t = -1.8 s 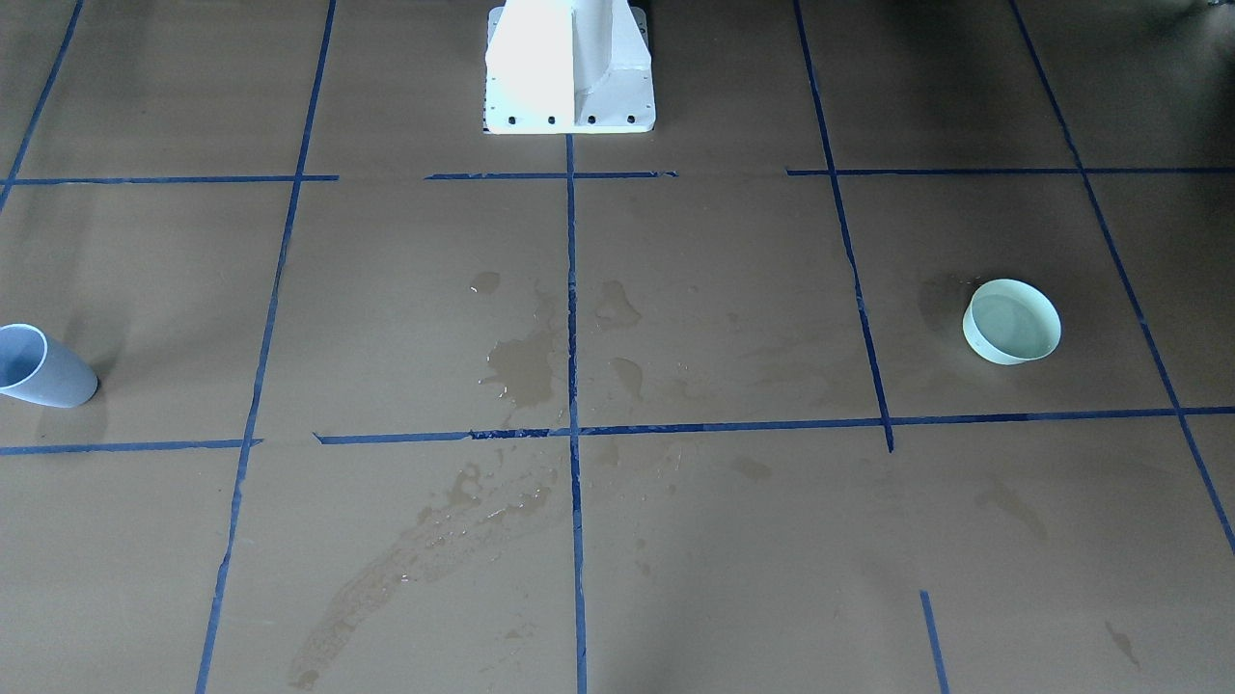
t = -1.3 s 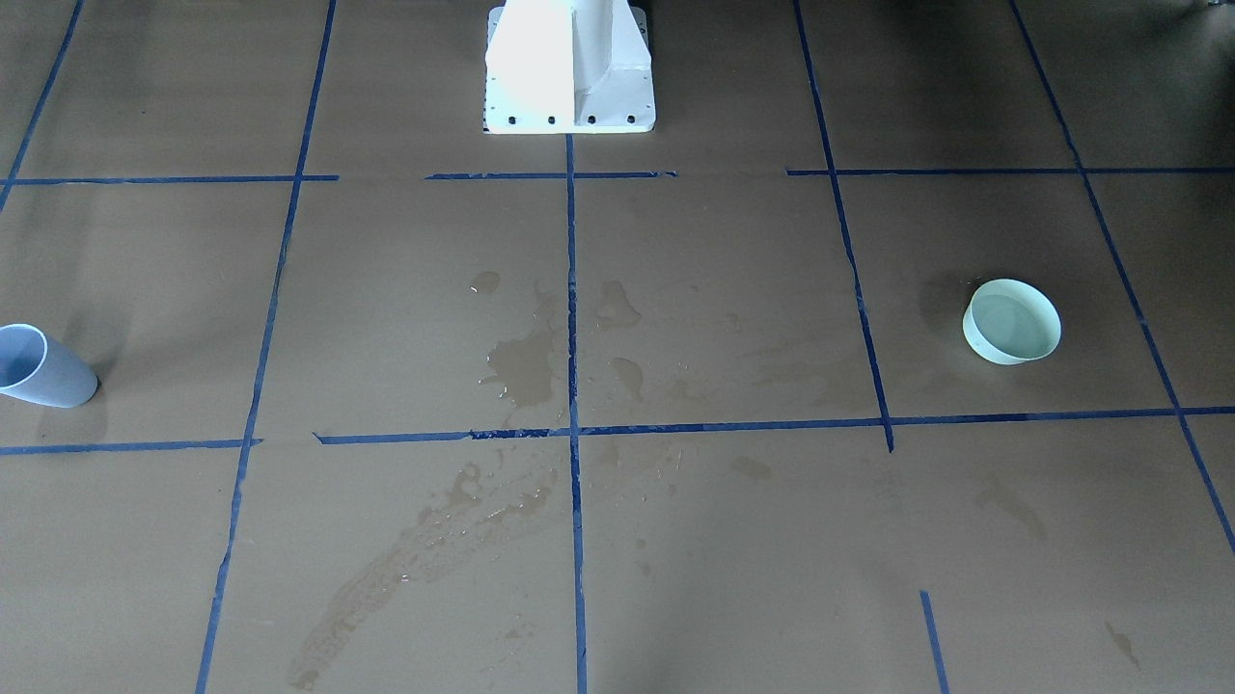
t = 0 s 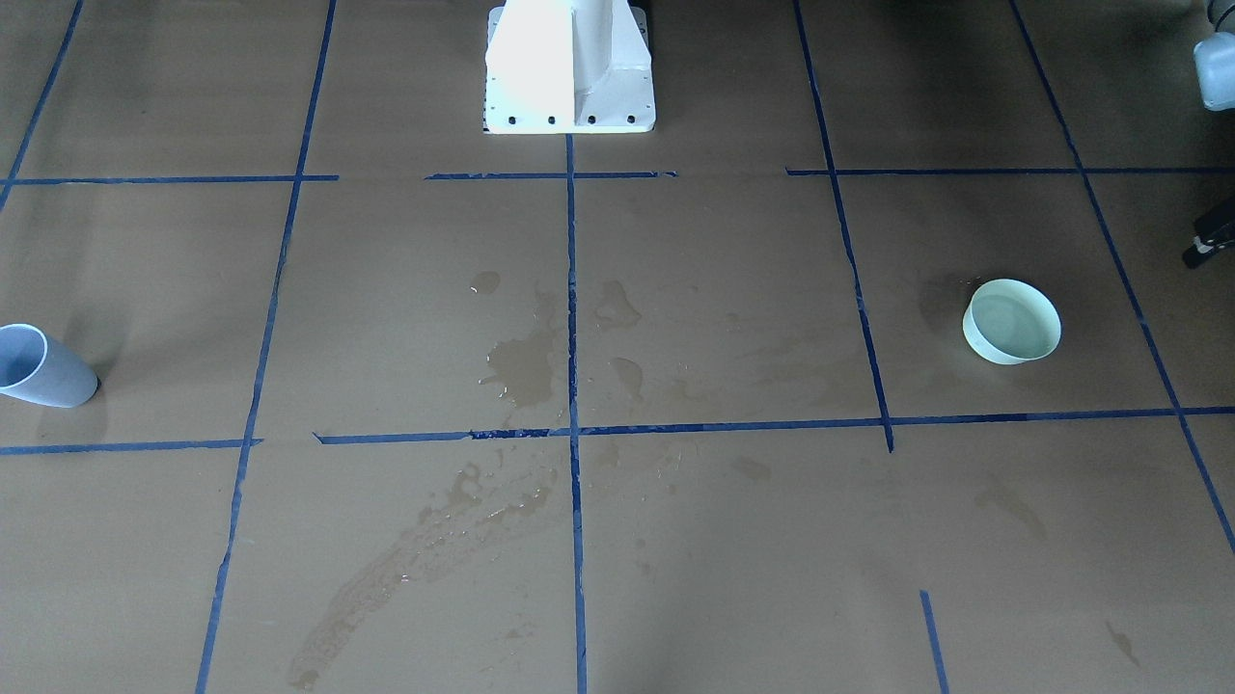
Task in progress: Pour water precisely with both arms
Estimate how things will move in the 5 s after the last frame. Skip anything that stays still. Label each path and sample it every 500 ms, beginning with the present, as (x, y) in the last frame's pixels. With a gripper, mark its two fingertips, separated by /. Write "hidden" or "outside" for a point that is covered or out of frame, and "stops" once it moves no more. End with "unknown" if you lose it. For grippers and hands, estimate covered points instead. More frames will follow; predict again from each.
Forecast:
pale green bowl: (1011, 322) (1011, 322) (1011, 322) (1006, 322) (990, 322) (939, 334) (817, 342) (679, 337) (580, 334) (574, 341) (575, 343)
robot's left gripper: outside/(1188, 266) (1142, 306)/(1086, 303) (1076, 315)/(1025, 315) (1040, 319)/(1007, 320) (1015, 323)/(1013, 323) (971, 339)/(969, 339) (845, 346)/(844, 346) (687, 333)/(685, 334) (613, 333)/(610, 334) (611, 341)/(606, 342) (630, 338)/(594, 345)

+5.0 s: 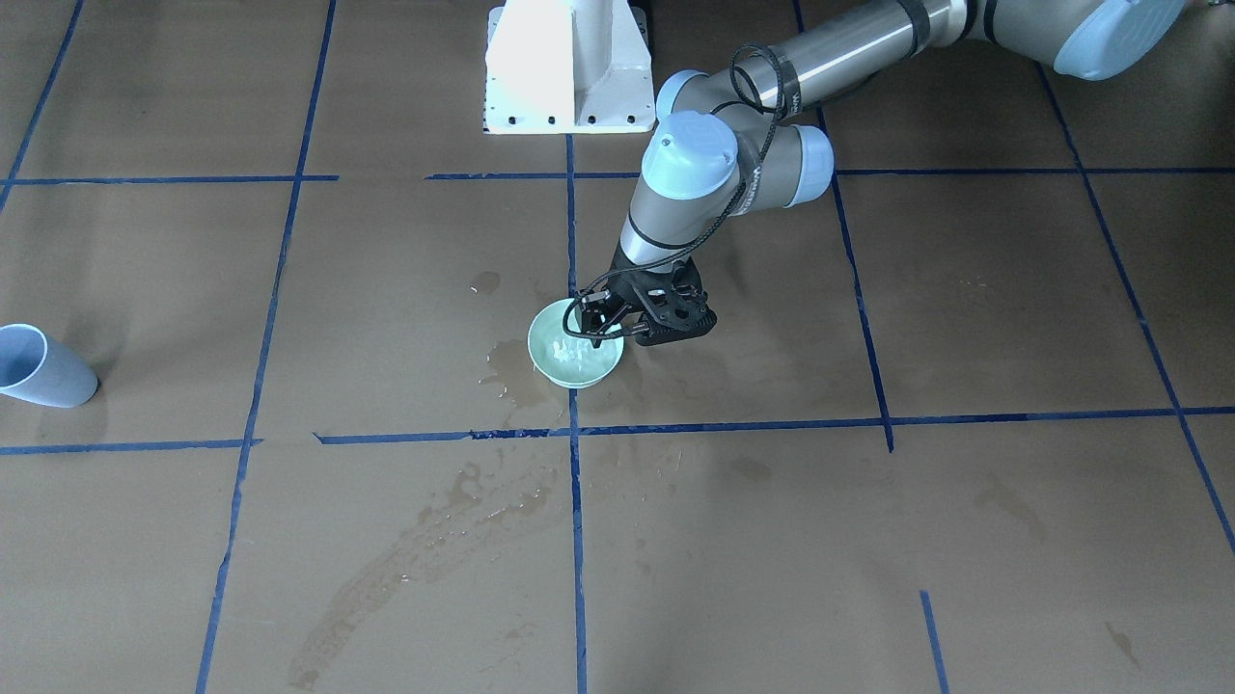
robot's left gripper: (634, 337)/(594, 344) (707, 311)/(640, 316) (758, 303)/(688, 302) stops
robot's right gripper: outside outside outside outside (51, 278)/outside (82, 298)/(6, 308) (98, 317)/(21, 323) (93, 335)/(16, 341) (94, 345)/(17, 350) (92, 353)/(13, 358) (75, 369)/outside

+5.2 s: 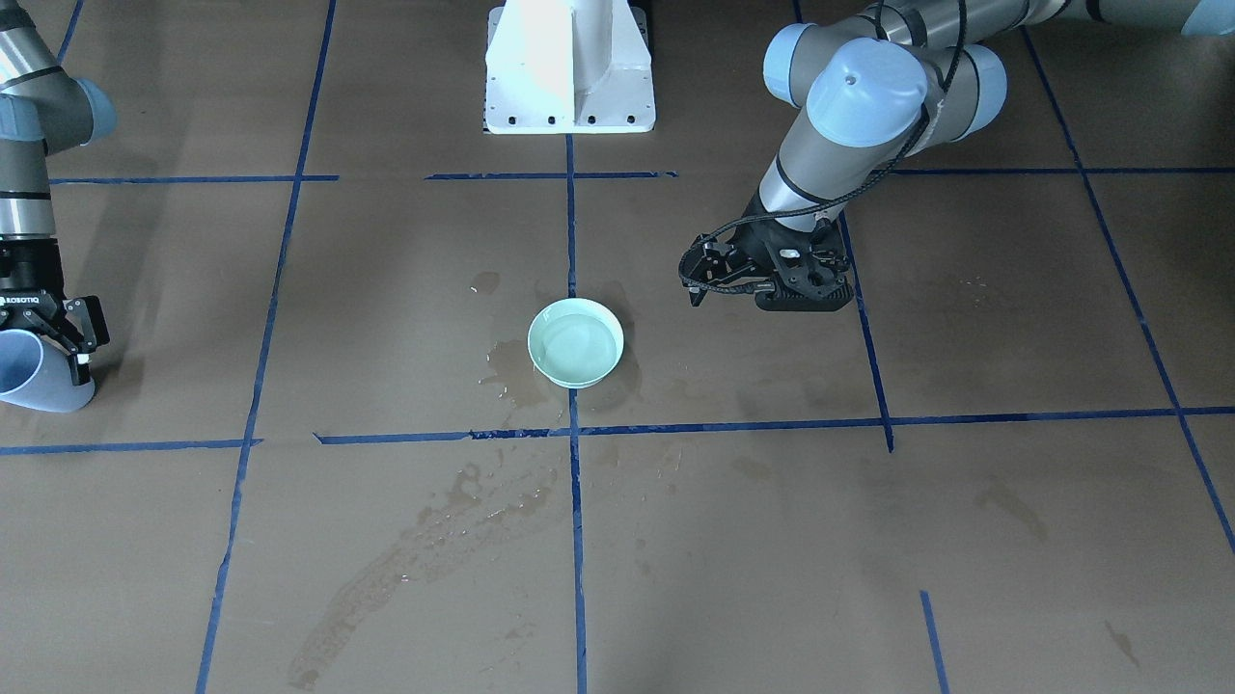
light blue cup: (37, 372) (29, 375) (22, 379) (55, 387) (110, 397) (185, 398) (307, 377) (371, 356) (433, 334) (468, 325) (485, 324)
robot's right gripper: (76, 382)/outside (72, 392)/outside (64, 400)/outside (79, 386)/(3, 395) (137, 395)/(57, 411) (228, 413)/(147, 432) (353, 391)/(279, 409) (445, 356)/(385, 367) (462, 348)/(419, 350) (478, 344)/(448, 342) (486, 343)/(474, 338)

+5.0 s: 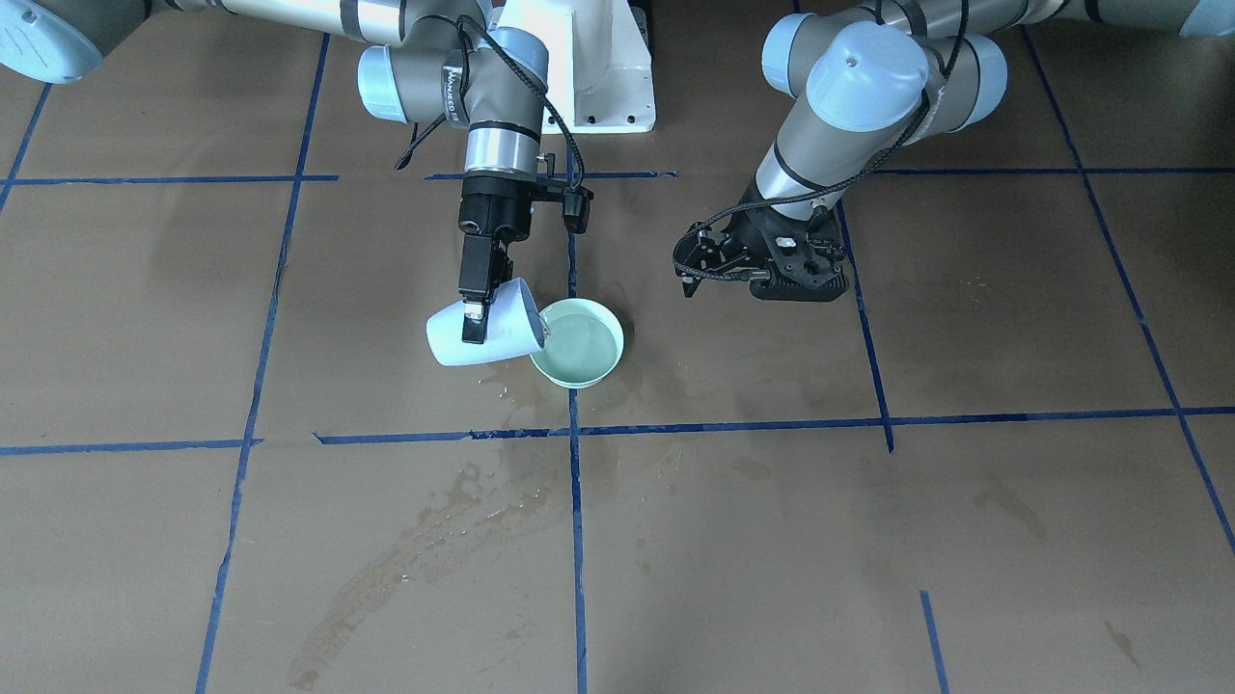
light blue cup: (486, 324) (486, 325) (486, 326) (488, 325) (490, 324) (492, 322) (496, 318) (500, 314) (507, 298) (477, 295) (423, 302)
robot's right gripper: (487, 342)/(475, 337) (483, 343)/(481, 336) (481, 344)/(484, 337) (481, 343)/(486, 335) (482, 342)/(487, 335) (483, 342)/(488, 335) (488, 340)/(490, 332) (503, 335)/(485, 327) (523, 316)/(481, 314) (515, 314)/(458, 316) (460, 318)/(394, 321)

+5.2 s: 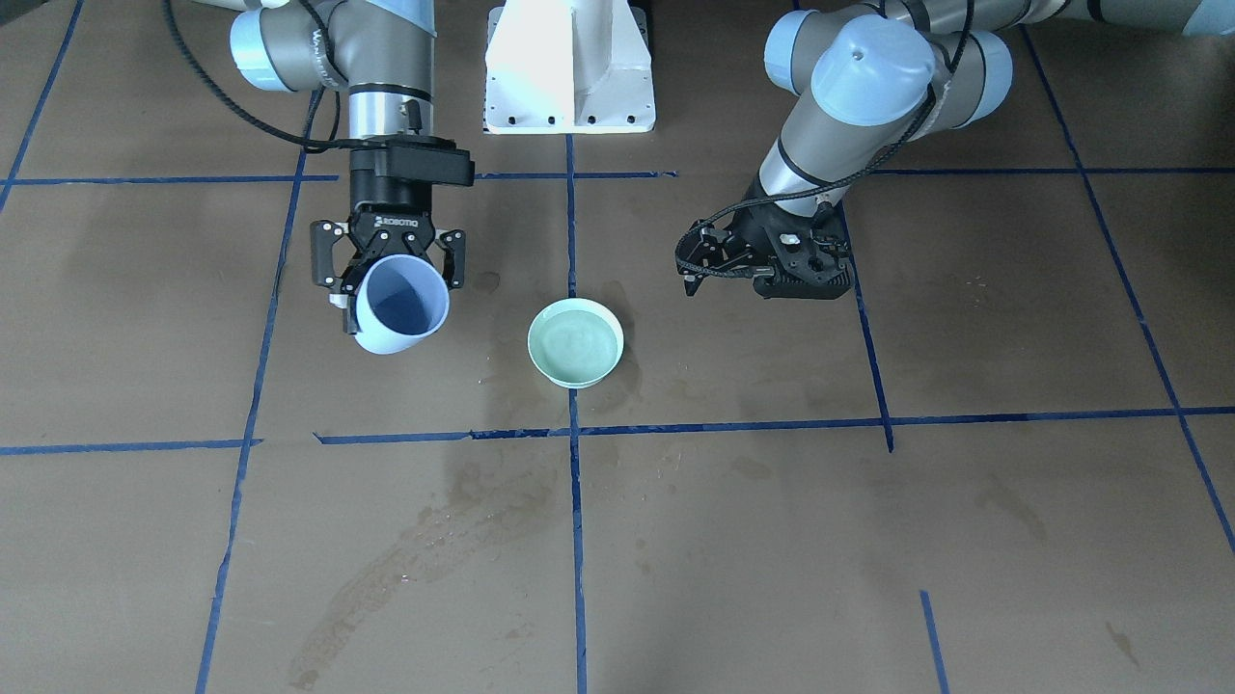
light blue cup: (401, 305) (279, 297) (201, 312) (145, 338) (89, 364) (81, 370) (74, 376) stops
robot's right gripper: (429, 325)/(359, 326) (319, 316)/(237, 314) (227, 328)/(140, 326) (175, 360)/(93, 364) (140, 384)/(61, 391) (135, 392)/(60, 399) (132, 398)/(58, 405) (116, 399)/(42, 404) stops

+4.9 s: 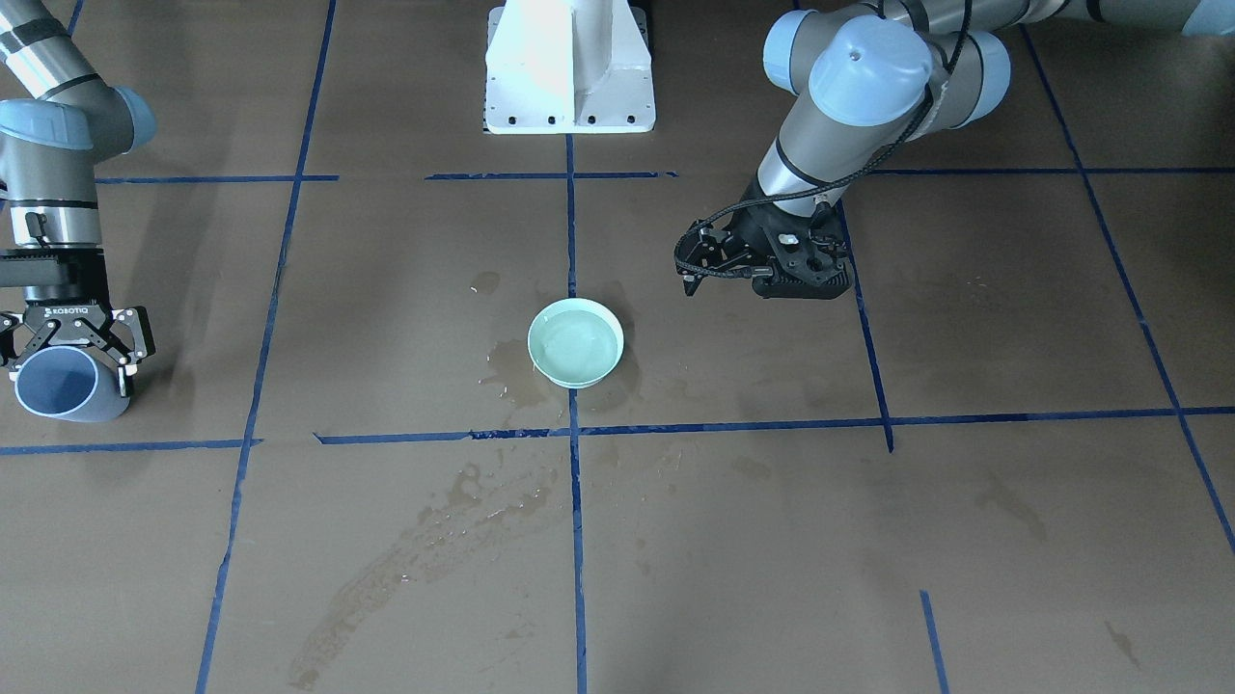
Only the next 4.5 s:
robot's right gripper: (122, 395)/(35, 401) (104, 385)/(18, 393) (95, 374)/(12, 383) (111, 362)/(31, 374) (106, 327)/(30, 342) (80, 283)/(8, 303) (23, 260)/outside outside outside outside

